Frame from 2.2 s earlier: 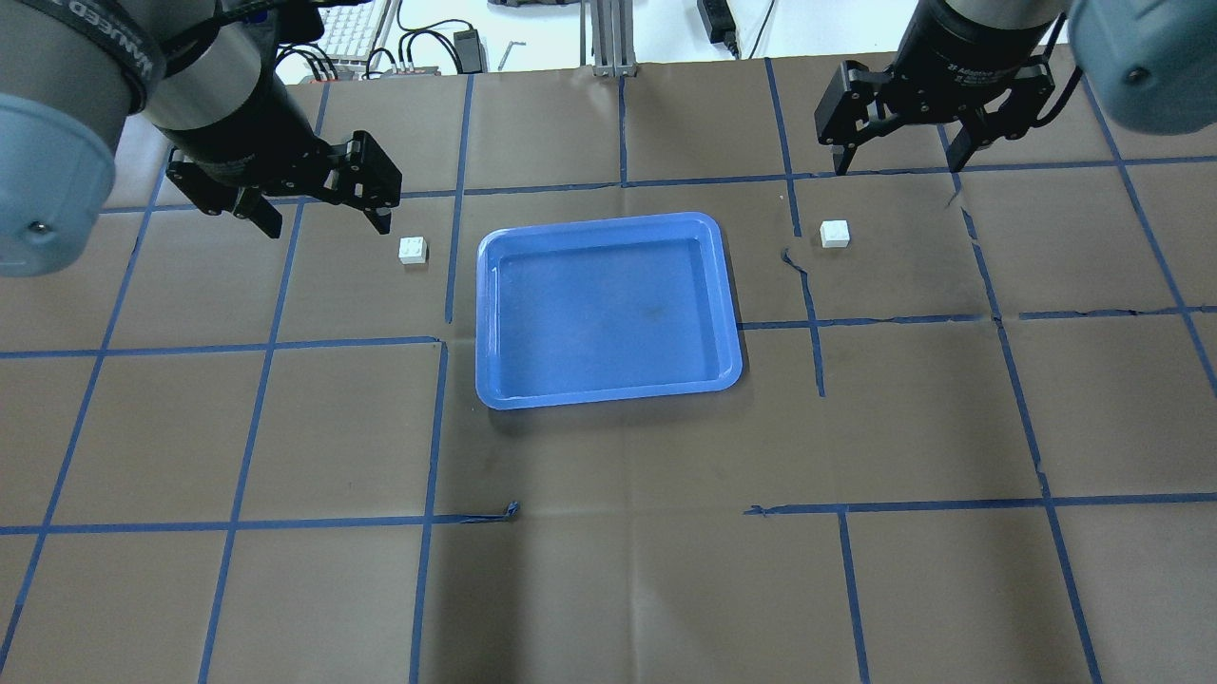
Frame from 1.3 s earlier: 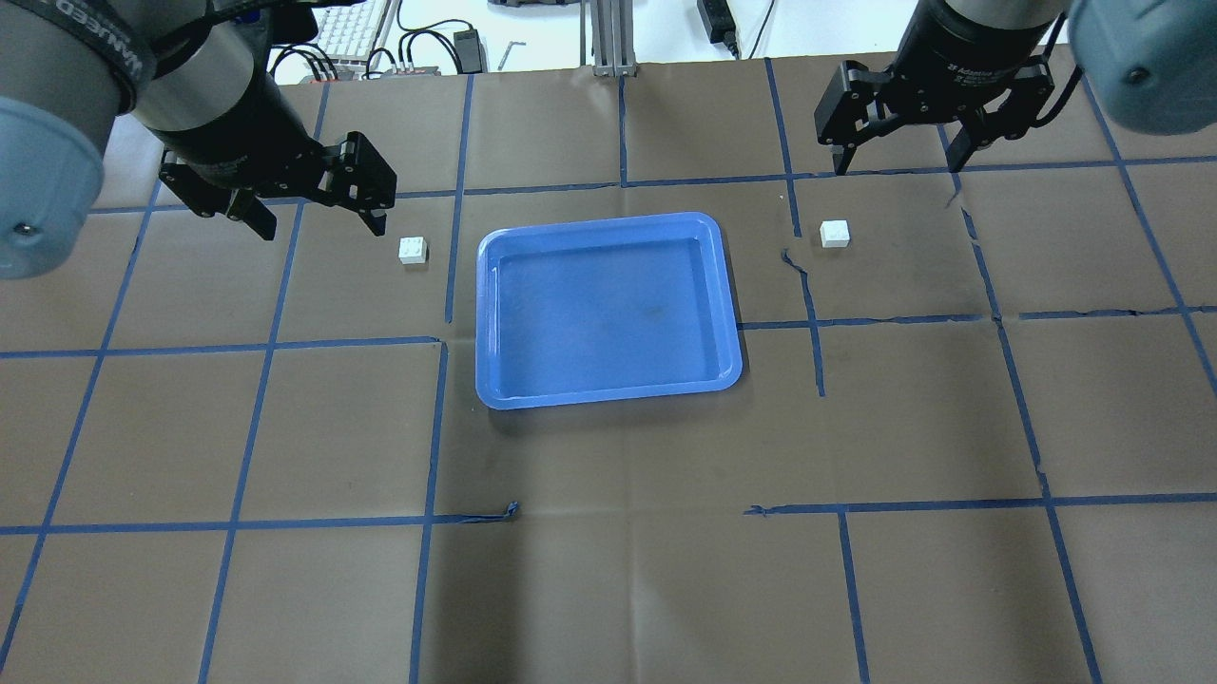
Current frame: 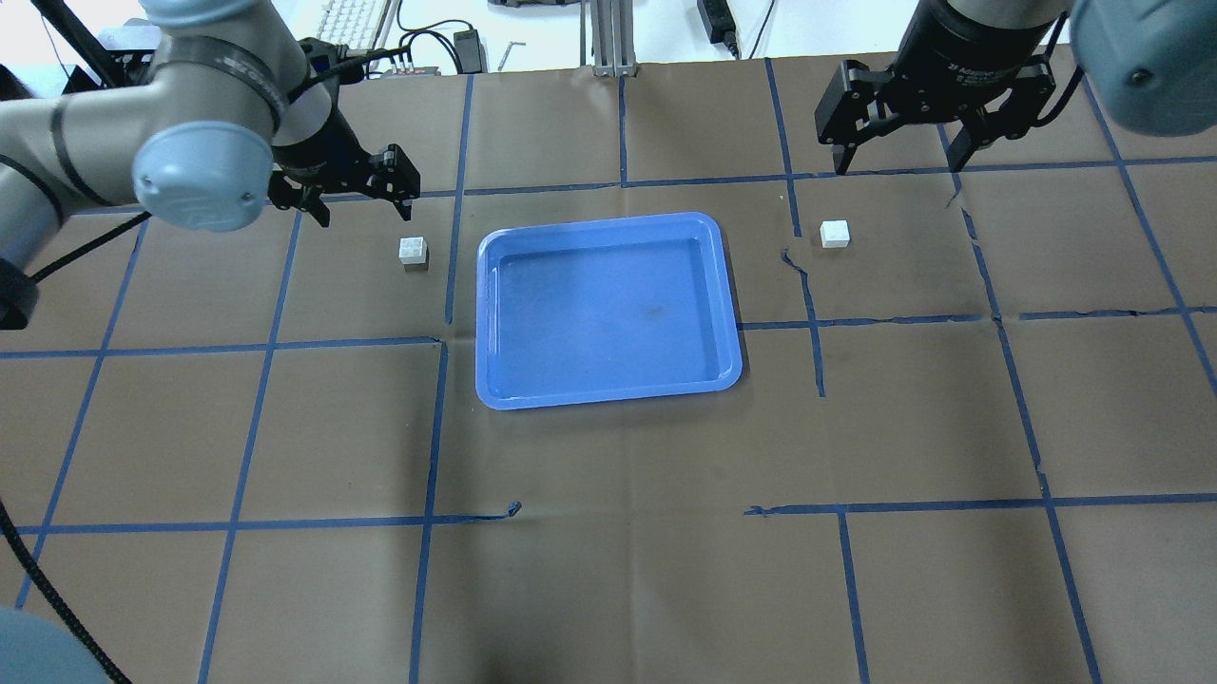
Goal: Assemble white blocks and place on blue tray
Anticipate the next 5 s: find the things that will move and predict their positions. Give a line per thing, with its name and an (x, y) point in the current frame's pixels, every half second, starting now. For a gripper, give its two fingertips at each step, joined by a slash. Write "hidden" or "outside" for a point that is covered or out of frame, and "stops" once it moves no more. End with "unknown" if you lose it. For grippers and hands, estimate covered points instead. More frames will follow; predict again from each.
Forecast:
white block: (413, 249) (413, 249) (413, 249) (413, 249) (445, 258) (495, 273) (545, 288) (562, 298) (578, 308) (594, 318) (597, 321)
robot's left gripper: (346, 221)/(416, 217) (377, 247)/(438, 248) (385, 256)/(443, 256) (397, 251)/(430, 252) (394, 232)/(417, 234) (452, 233)/(471, 246) (528, 273)/(535, 295) (564, 298)/(567, 321) (572, 299)/(574, 322) (584, 306)/(586, 329) (583, 289)/(589, 336)
robot's right gripper: (842, 165)/(946, 164) (842, 165)/(945, 164) (850, 172)/(946, 149) (890, 181)/(944, 118) (926, 180)/(920, 105) (911, 169)/(893, 104) (884, 189)/(869, 132) (862, 220)/(849, 168) (846, 252)/(834, 200) (842, 265)/(832, 215) (837, 254)/(831, 226)

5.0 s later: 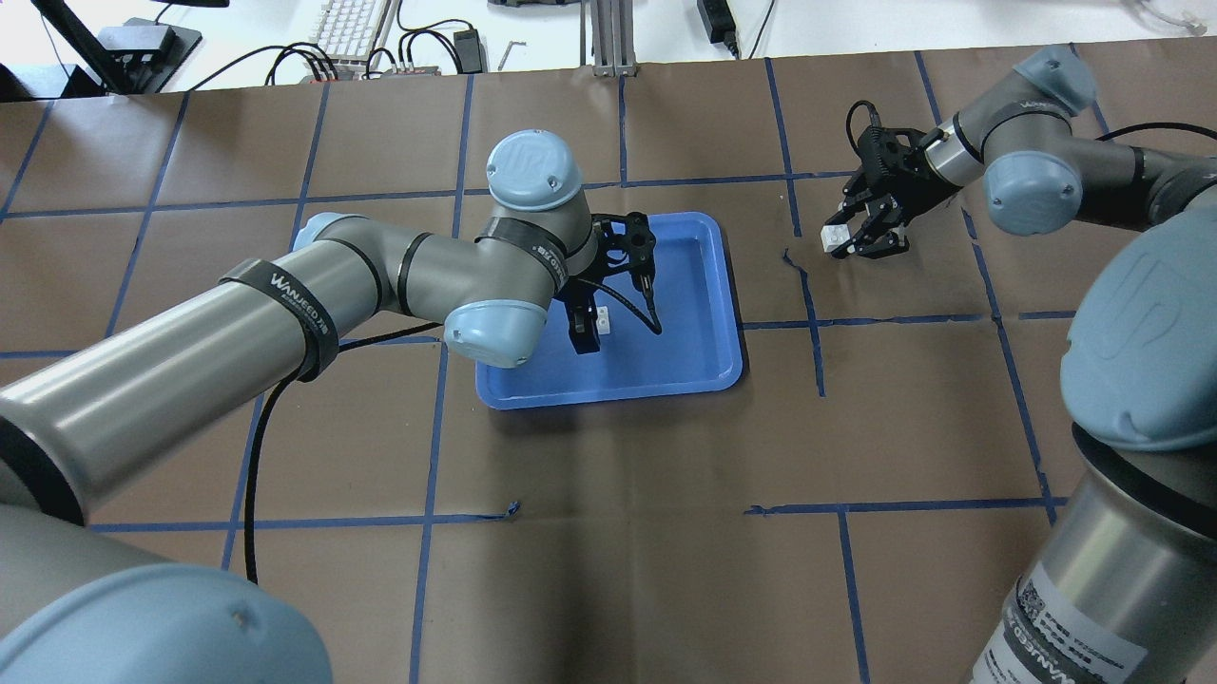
white block: (835, 237) (837, 229) (835, 209) (826, 195) (757, 212) (675, 247) (646, 295) (629, 309) (620, 317) stops
robot's left gripper: (581, 285)/(588, 336) (536, 269)/(554, 334) (442, 245)/(495, 302) (356, 219)/(447, 234) (331, 221)/(428, 214) (328, 218)/(425, 210) (322, 217)/(420, 208) (315, 215)/(413, 205) (305, 211)/(404, 200) stops
robot's right gripper: (837, 253)/(831, 225) (838, 242)/(834, 222) (847, 211)/(843, 190) (804, 214)/(801, 191) (704, 234)/(703, 211) (650, 285)/(651, 262) (637, 312)/(639, 290) (626, 320)/(628, 298) (618, 326)/(620, 304) stops

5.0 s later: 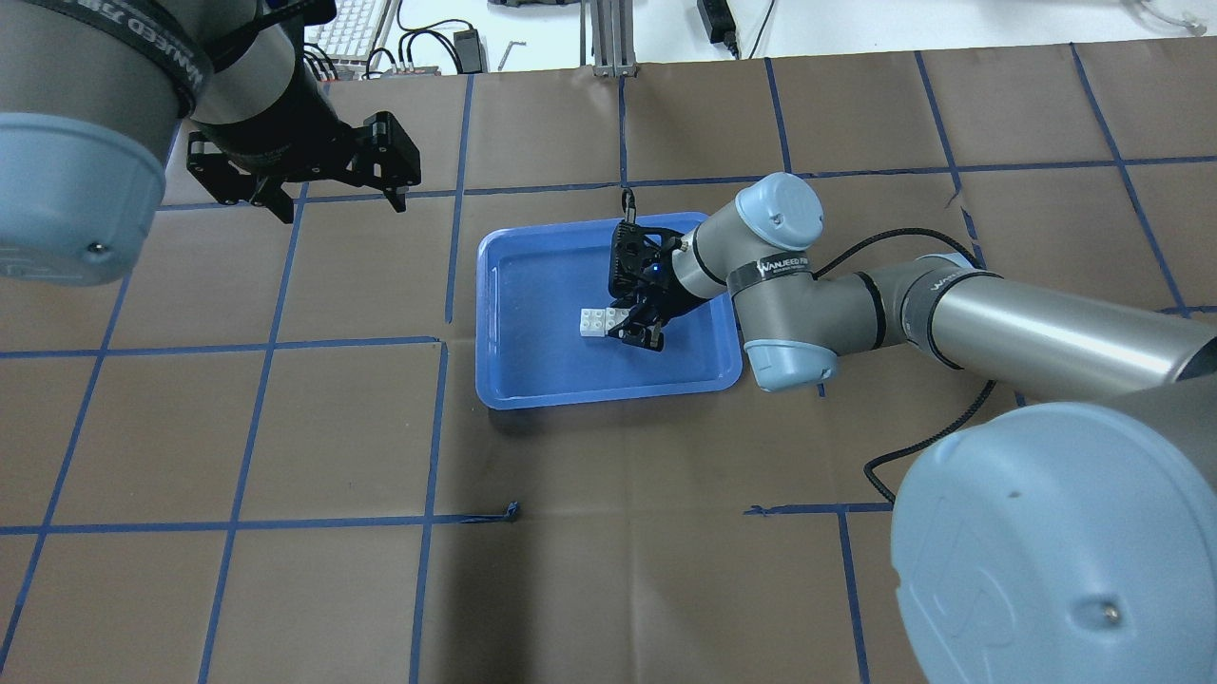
robot's right gripper: (615, 332)/(617, 310) (612, 335)/(614, 312) (611, 335)/(613, 312) (611, 335)/(613, 312) (611, 332)/(612, 310) (611, 332)/(612, 310) (611, 335)/(613, 310) (611, 336)/(613, 306) (610, 332)/(616, 285) (635, 303)/(649, 243) (705, 280)/(735, 223)

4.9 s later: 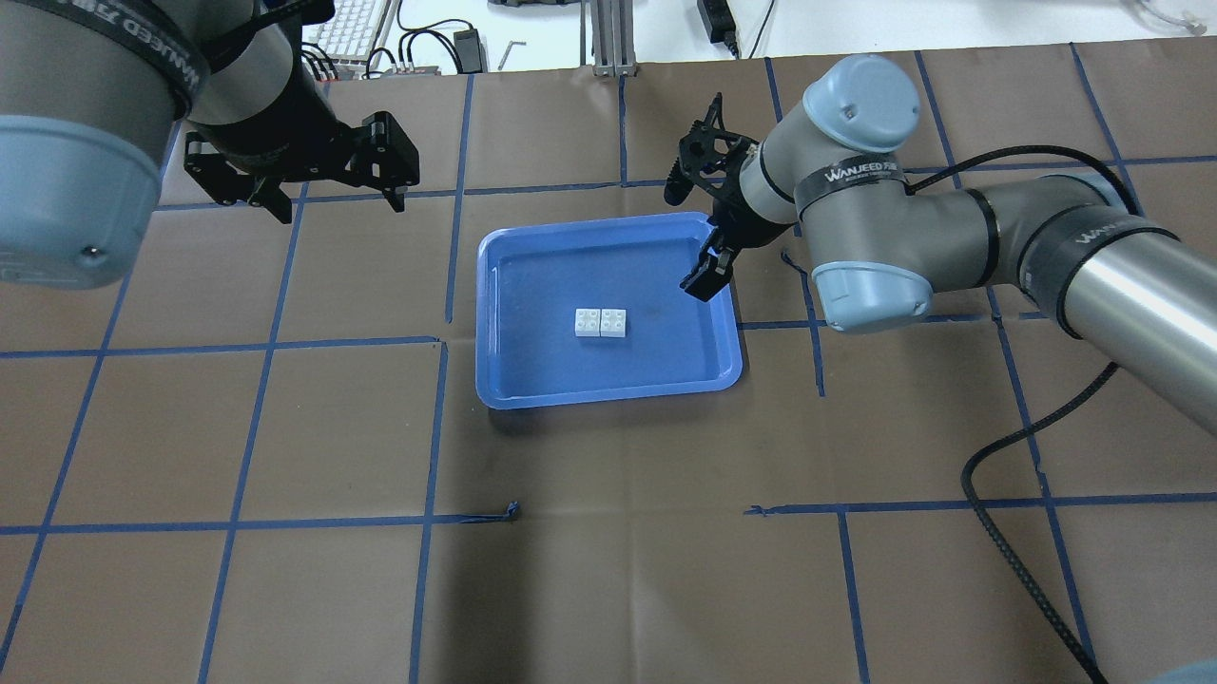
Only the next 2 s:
robot's right gripper: (685, 286)/(710, 227) (754, 265)/(805, 219) (804, 241)/(884, 219) (840, 208)/(939, 197) (847, 198)/(951, 190)

